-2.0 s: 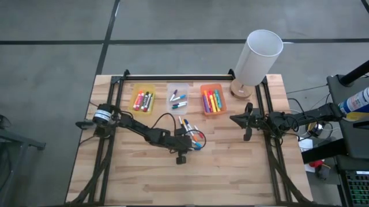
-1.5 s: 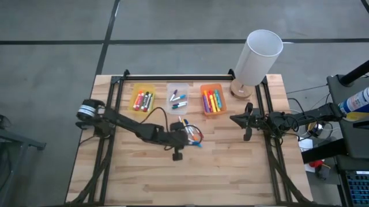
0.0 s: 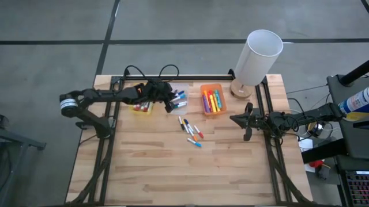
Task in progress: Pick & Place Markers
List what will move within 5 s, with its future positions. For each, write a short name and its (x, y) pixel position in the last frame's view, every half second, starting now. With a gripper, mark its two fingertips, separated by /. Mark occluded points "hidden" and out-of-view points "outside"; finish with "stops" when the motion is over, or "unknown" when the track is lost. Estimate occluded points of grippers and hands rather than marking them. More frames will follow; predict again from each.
blue-capped marker: (178, 95) (179, 97) (181, 101) stops
light-blue-capped marker: (194, 143) (194, 143) (194, 143) (194, 143) (194, 143) (194, 143) (194, 142) (195, 137) (187, 115) (177, 93) (173, 90)
robot's left gripper: (175, 95)/(175, 96) (176, 98)/(177, 99) (178, 96)/(179, 97) (183, 98)/(185, 101) (191, 135)/(190, 140) (191, 137)/(190, 141) (194, 139)/(193, 143) (194, 140)/(194, 141) (186, 114)/(187, 115) (173, 91)/(173, 92) (171, 90)/(172, 90)

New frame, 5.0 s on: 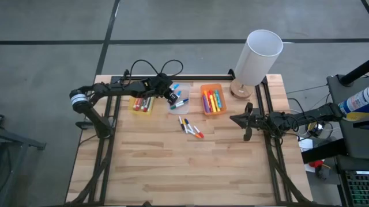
robot's left gripper: (171, 90)/(172, 90) (171, 93)/(172, 94) (171, 92)/(173, 94) (174, 92)/(177, 94) (192, 104)/(193, 108) (194, 121)/(194, 125) (196, 126)/(196, 130) (196, 128)/(196, 132) (198, 134)/(197, 138) (196, 138)/(195, 142) (194, 136)/(194, 140)

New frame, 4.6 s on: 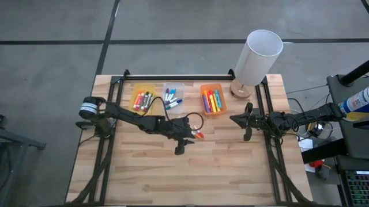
orange-capped marker: (194, 134) (194, 134) (194, 134) (194, 134) (194, 134) (195, 134) (195, 134) (195, 134) (193, 133) (186, 120) (179, 97)
robot's left gripper: (195, 138)/(194, 143) (194, 135)/(194, 139) (191, 132)/(191, 136) (191, 131)/(191, 135) (191, 131)/(190, 135) (192, 132)/(192, 136) (192, 135)/(192, 138) (193, 137)/(192, 138) (191, 134)/(191, 135) (186, 122)/(186, 123) (177, 99)/(178, 100)

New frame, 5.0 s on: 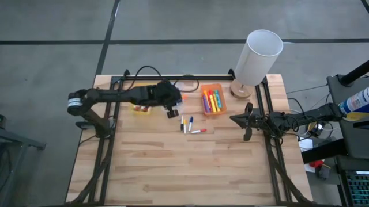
red-capped marker: (199, 131) (199, 131) (199, 131) (199, 131) (199, 131) (199, 131) (199, 131) (199, 132) (197, 126) (187, 112) (174, 95)
robot's left gripper: (177, 99)/(178, 100) (171, 94)/(172, 95) (170, 95)/(170, 96) (169, 93)/(172, 97) (178, 100)/(179, 105) (193, 121)/(193, 126) (198, 127)/(198, 132) (198, 132)/(198, 135) (198, 130)/(198, 131) (183, 101)/(183, 102) (173, 95)/(174, 96)

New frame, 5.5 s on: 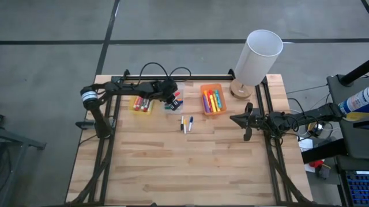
black-capped marker: (182, 123) (182, 123) hidden hidden hidden hidden hidden (179, 124) (175, 118) (171, 101) (172, 99)
robot's left gripper: (173, 97)/(174, 98) (172, 95)/(175, 98) (179, 99)/(182, 103) (185, 122)/(187, 126) (179, 123)/(182, 127) (179, 123)/(182, 126) (178, 124)/(181, 127) (178, 126)/(179, 126) (180, 118)/(181, 119) (171, 98)/(172, 99) (172, 103)/(173, 103)

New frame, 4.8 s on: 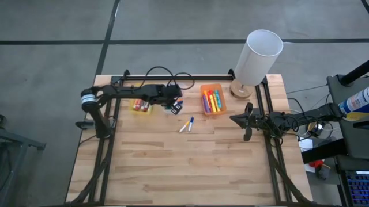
yellow-capped marker: (184, 127) (184, 127) (184, 127) (184, 127) (184, 127) (184, 127) (184, 127) (184, 127) hidden hidden (175, 97)
robot's left gripper: (170, 100)/(171, 101) (171, 100)/(172, 102) (179, 111)/(181, 114) (183, 124)/(185, 127) (182, 122)/(184, 125) (181, 126)/(183, 130) (181, 126)/(183, 129) (179, 127)/(181, 130) (180, 132)/(180, 133) (177, 117)/(178, 118) (173, 100)/(173, 101)

